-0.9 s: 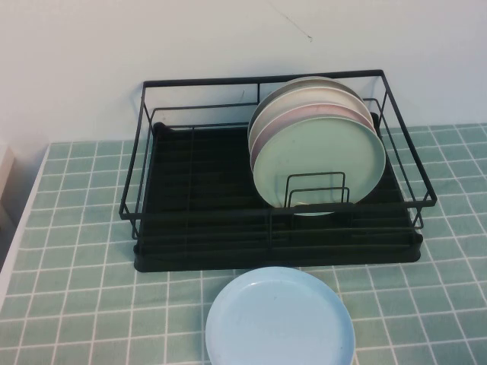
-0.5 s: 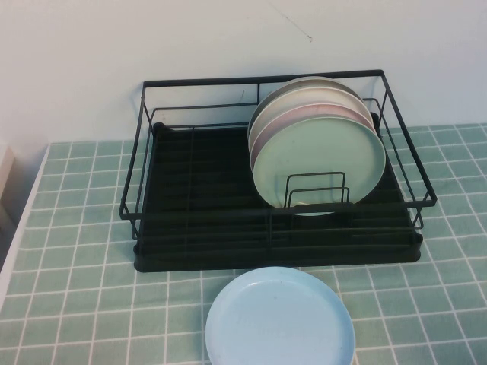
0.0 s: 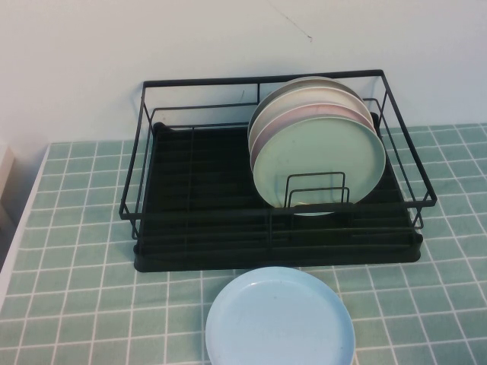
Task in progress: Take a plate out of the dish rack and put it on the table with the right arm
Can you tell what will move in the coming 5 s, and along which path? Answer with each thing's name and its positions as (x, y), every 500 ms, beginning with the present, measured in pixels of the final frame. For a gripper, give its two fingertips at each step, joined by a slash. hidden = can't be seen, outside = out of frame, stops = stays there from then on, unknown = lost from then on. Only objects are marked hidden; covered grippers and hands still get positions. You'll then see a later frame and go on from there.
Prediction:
pale green plate: (319, 166) (319, 166) (319, 166) (319, 166) (319, 166) (319, 166) (318, 166) (318, 166) (322, 161) (330, 153) (317, 216)
robot's right gripper: outside outside outside outside outside (379, 133)/(379, 133) (347, 125)/(345, 108) (335, 128)/(333, 113) (328, 133)/(327, 119) (338, 115)/(338, 108) (445, 27)/(449, 16)

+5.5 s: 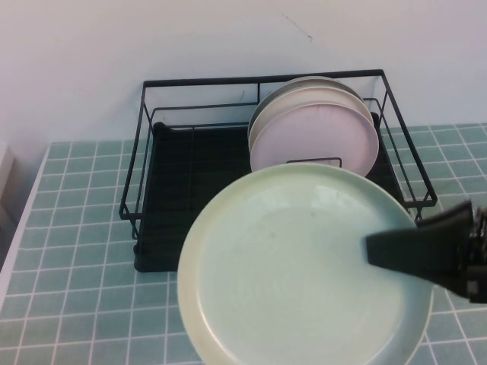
pale green plate: (305, 279) (326, 281) (285, 316) (281, 316) (279, 316) (280, 321) (279, 332) stops
robot's right gripper: (373, 242)/(377, 238) (384, 270)/(390, 269) (338, 303)/(343, 303) (317, 300)/(341, 298) (310, 313)/(334, 293) (322, 303)/(345, 275) (370, 232)/(372, 229) outside outside outside outside

